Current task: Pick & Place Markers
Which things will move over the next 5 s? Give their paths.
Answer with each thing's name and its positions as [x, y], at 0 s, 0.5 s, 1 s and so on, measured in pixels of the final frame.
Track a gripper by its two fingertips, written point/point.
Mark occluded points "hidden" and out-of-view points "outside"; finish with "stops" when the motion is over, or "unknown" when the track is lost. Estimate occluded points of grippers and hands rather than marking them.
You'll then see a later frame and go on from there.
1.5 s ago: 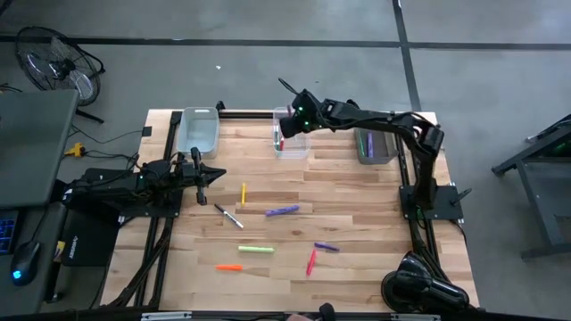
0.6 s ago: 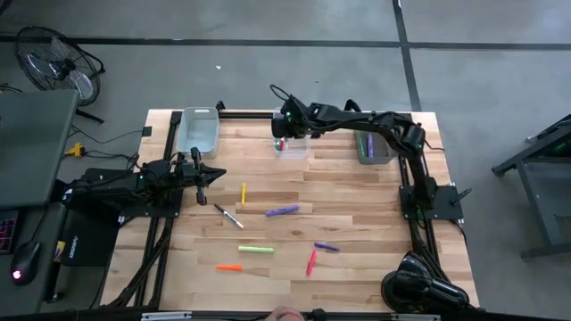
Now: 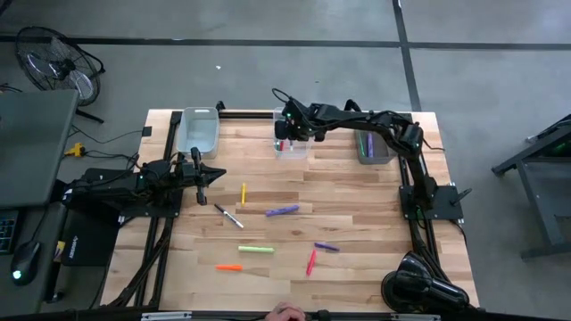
robot's right gripper: [289, 138]/[291, 138] [288, 138]/[291, 139] [285, 140]/[287, 140] [286, 141]/[288, 139] [281, 171]/[281, 166] [285, 194]/[282, 184] [282, 213]/[279, 203] [282, 219]/[279, 209] [282, 217]/[279, 208] [282, 217]/[280, 209] [283, 216]/[282, 212]

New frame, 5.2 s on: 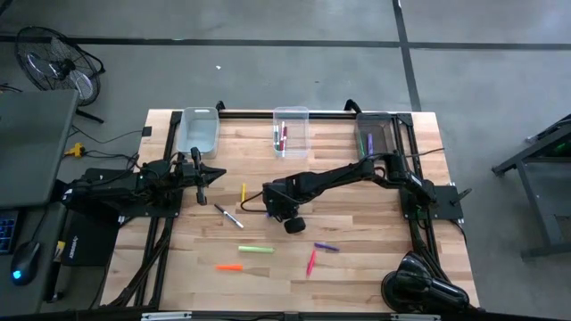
thick purple highlighter: [282, 210] [282, 210] hidden hidden hidden hidden hidden [314, 184] [330, 174] [339, 169] hidden
robot's right gripper: [283, 216]/[282, 212] [281, 216]/[280, 213] [273, 213]/[273, 210] [267, 211]/[267, 207] [269, 210]/[269, 206] [277, 200]/[277, 196] [286, 200]/[287, 197] [311, 186]/[313, 183] [331, 178]/[333, 176] [336, 164]/[339, 163] [344, 152]/[347, 152]

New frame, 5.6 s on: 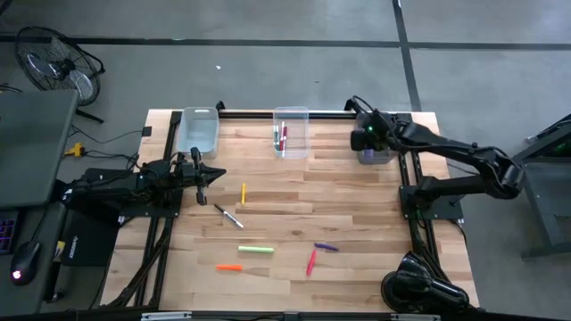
robot's right gripper: [364, 141]/[367, 141] [369, 139]/[372, 139] [372, 138]/[376, 138] [372, 140]/[375, 140] [370, 141]/[375, 141] [362, 136]/[367, 135] [346, 142]/[351, 140] [335, 172]/[337, 168] [335, 210]/[336, 205] [340, 245]/[340, 239] [333, 254]/[334, 247]

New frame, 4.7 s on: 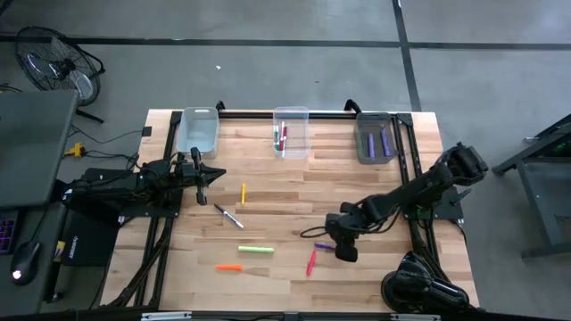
thin dark purple marker: [327, 247] [327, 247] [327, 247] [327, 247] [327, 246] [327, 244] [327, 242] [318, 231] [304, 214] [294, 195] [287, 174]
robot's left gripper: [226, 172]/[226, 172] [226, 172]/[226, 172] [226, 172]/[226, 172] [226, 172]/[226, 172] [226, 172]/[226, 172] [226, 172]/[226, 172] [226, 171]/[226, 171] [224, 168]/[224, 168] [222, 165]/[223, 168] [219, 151]/[219, 161] [240, 138]/[242, 151]
robot's right gripper: [337, 244]/[338, 239] [331, 254]/[332, 245] [329, 254]/[331, 243] [331, 251]/[332, 244] [332, 247]/[332, 245] [331, 247]/[332, 246] [331, 245]/[331, 244] [326, 243]/[327, 242] [312, 223]/[312, 222] [286, 193]/[286, 192] [277, 162]/[277, 161]

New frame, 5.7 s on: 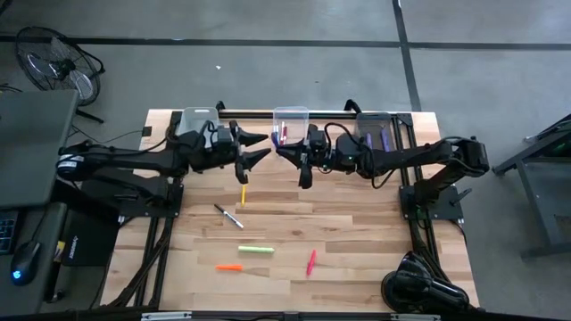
robot's left gripper: [268, 136]/[271, 148] [275, 137]/[278, 149] [276, 138]/[278, 149] [277, 144]/[278, 147] [278, 145]/[278, 147] [278, 145]/[278, 147] [276, 138]/[276, 140] [253, 123]/[255, 124] [225, 113]/[227, 114] [211, 111]/[213, 112] [205, 115]/[207, 115]
robot's right gripper: [277, 151]/[277, 150] [277, 154]/[277, 152] [276, 156]/[277, 154] [276, 156]/[277, 155] [276, 157]/[277, 154] [276, 158]/[277, 152] [295, 146]/[298, 140] [308, 154]/[312, 149] stops

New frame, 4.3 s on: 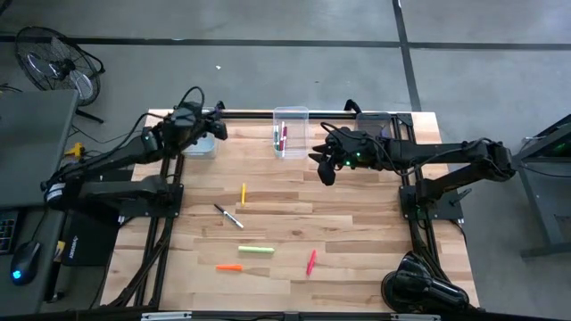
robot's left gripper: [217, 110]/[219, 111] [204, 113]/[206, 113] [207, 121]/[209, 121] [206, 130]/[207, 130] [204, 130]/[207, 130] [204, 131]/[208, 131] [206, 131]/[211, 131] [211, 125]/[215, 125] [221, 133]/[225, 133] [226, 149]/[231, 150] [233, 171]/[238, 173]

